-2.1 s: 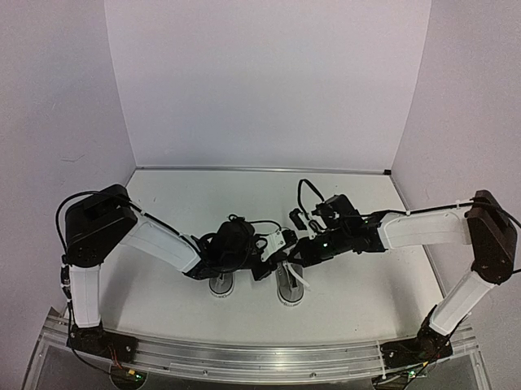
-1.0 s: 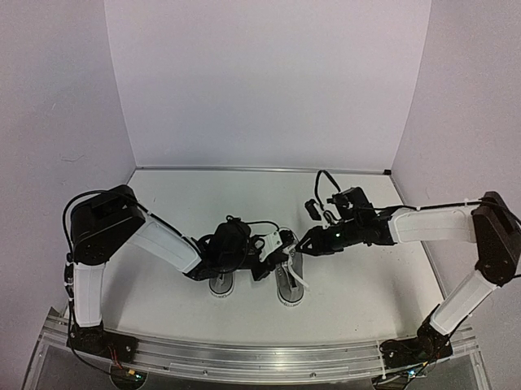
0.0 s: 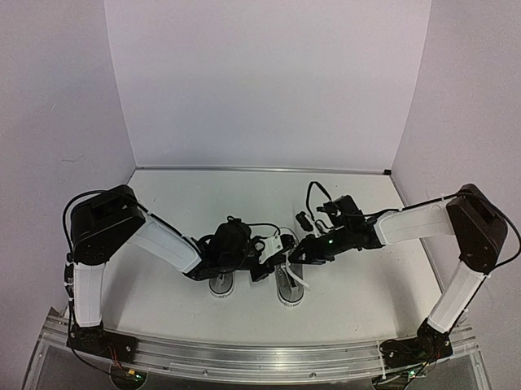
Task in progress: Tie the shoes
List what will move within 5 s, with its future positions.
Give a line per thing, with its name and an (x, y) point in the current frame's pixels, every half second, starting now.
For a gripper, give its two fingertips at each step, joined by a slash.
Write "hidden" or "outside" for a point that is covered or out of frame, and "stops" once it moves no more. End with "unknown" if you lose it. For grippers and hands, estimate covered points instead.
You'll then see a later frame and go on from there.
left gripper: (286, 259)/(284, 257) (285, 259)/(283, 257) (283, 260)/(281, 258) (284, 262)/(282, 258) (282, 263)/(278, 257) (277, 266)/(273, 256) (270, 262)/(264, 251) (271, 261)/(268, 249) (274, 258)/(272, 250) (275, 256)/(274, 252) (270, 260)/(269, 257)

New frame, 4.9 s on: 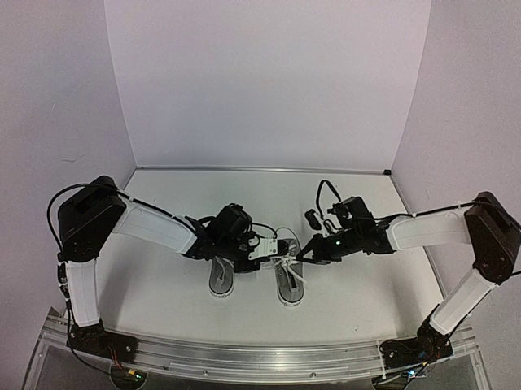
left gripper: (271, 259)/(270, 257) (268, 259)/(267, 257) (266, 259)/(265, 256) (267, 261)/(266, 258) (268, 265)/(268, 259) (269, 269)/(268, 260) (270, 277)/(268, 267) (274, 278)/(272, 270) (275, 273)/(274, 269) (270, 270)/(269, 267) (261, 271)/(260, 269)
right gripper: (296, 259)/(296, 257) (303, 264)/(303, 261) (311, 268)/(310, 266) (306, 261)/(306, 259) (298, 252)/(298, 249) (292, 248)/(292, 245) (301, 258)/(301, 255) (301, 257)/(300, 254) (294, 253)/(294, 250) (292, 256)/(292, 253) (293, 257)/(293, 255)

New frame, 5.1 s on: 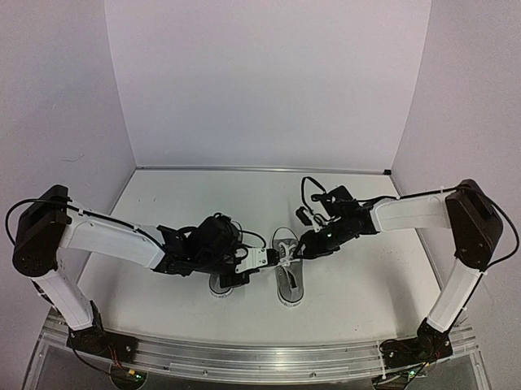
left gripper: (260, 271)/(259, 269) (256, 272)/(255, 270) (250, 282)/(249, 280) (255, 279)/(254, 276) (261, 273)/(260, 270) (269, 272)/(268, 268) (281, 277)/(280, 271) (292, 283)/(292, 274) (288, 278)/(287, 267) (275, 269)/(273, 257) (268, 273)/(267, 261)
right gripper: (293, 258)/(293, 255) (291, 262)/(291, 259) (292, 261)/(292, 258) (293, 259)/(293, 256) (293, 256)/(293, 253) (292, 253)/(292, 250) (288, 249)/(288, 246) (284, 246)/(284, 243) (284, 246)/(284, 243) (286, 249)/(285, 246) (290, 261)/(289, 258)

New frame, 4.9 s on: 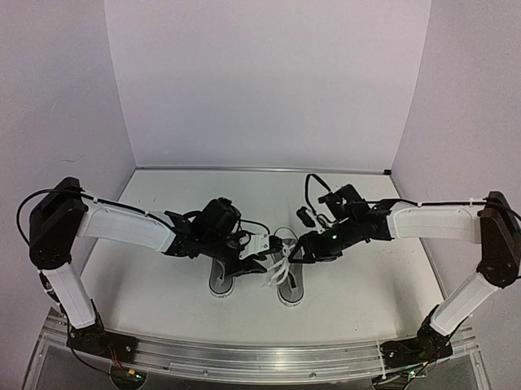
left gripper: (268, 271)/(266, 258) (273, 292)/(271, 280) (287, 283)/(286, 279) (304, 275)/(304, 267) (304, 276)/(303, 268) (267, 267)/(265, 253) (262, 278)/(260, 263) (269, 273)/(267, 260) (267, 269)/(265, 264) (260, 264)/(258, 262) (254, 262)/(252, 259)
right gripper: (289, 262)/(288, 258) (298, 257)/(297, 253) (303, 253)/(302, 250) (308, 258)/(308, 253) (302, 265)/(303, 259) (304, 270)/(304, 267) (304, 270)/(304, 266) (305, 264)/(301, 258) (305, 264)/(301, 259) stops

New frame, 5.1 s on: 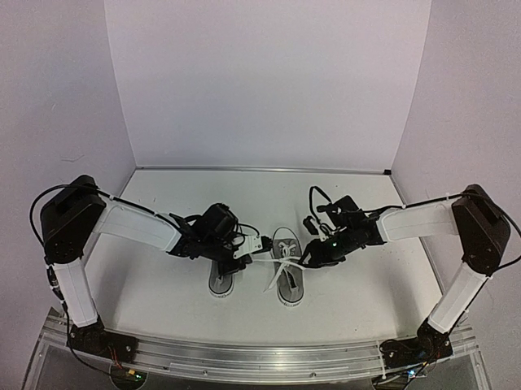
left gripper: (252, 262)/(251, 259) (248, 261)/(247, 259) (247, 262)/(246, 259) (249, 266)/(247, 260) (256, 264)/(254, 254) (267, 256)/(265, 242) (272, 254)/(270, 239) (274, 255)/(274, 242) (276, 256)/(276, 244) (277, 257)/(278, 247) (279, 254)/(278, 250)
right gripper: (301, 265)/(298, 262) (299, 265)/(296, 262) (298, 264)/(296, 261) (298, 262)/(297, 258) (299, 262)/(297, 258) (295, 264)/(293, 260) (289, 262)/(288, 258) stops

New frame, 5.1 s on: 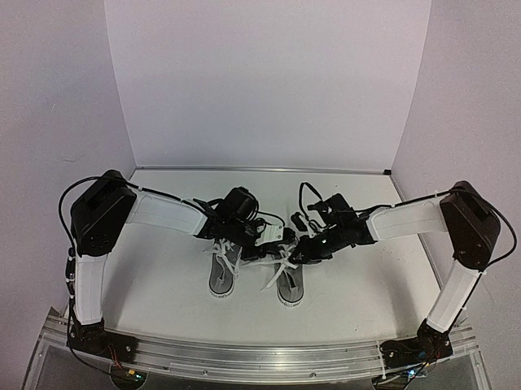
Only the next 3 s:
left gripper: (279, 253)/(278, 250) (272, 249)/(271, 247) (269, 246)/(267, 243) (266, 246)/(265, 243) (267, 248)/(265, 244) (267, 244)/(261, 236) (264, 227)/(252, 218)
right gripper: (290, 262)/(289, 260) (303, 267)/(302, 265) (309, 272)/(308, 270) (311, 273)/(311, 270) (309, 269)/(308, 267) (297, 255)/(296, 251) (289, 241)/(287, 237)

